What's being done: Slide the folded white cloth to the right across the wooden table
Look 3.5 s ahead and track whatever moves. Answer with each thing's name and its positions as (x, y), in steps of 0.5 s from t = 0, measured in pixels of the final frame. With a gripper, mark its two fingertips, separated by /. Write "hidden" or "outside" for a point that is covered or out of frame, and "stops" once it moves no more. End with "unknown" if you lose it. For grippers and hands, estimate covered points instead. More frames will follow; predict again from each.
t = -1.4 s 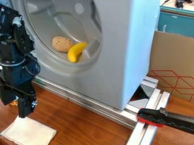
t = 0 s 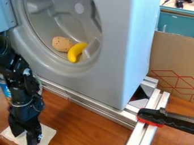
folded white cloth: (29, 134) (36, 129) (55, 118) (58, 117) stops
black robot gripper: (16, 136)/(32, 144) (28, 126)/(41, 137) (49, 115)/(59, 126) (41, 109)/(52, 121) (23, 98)/(33, 111) (8, 90)/(18, 103) stops

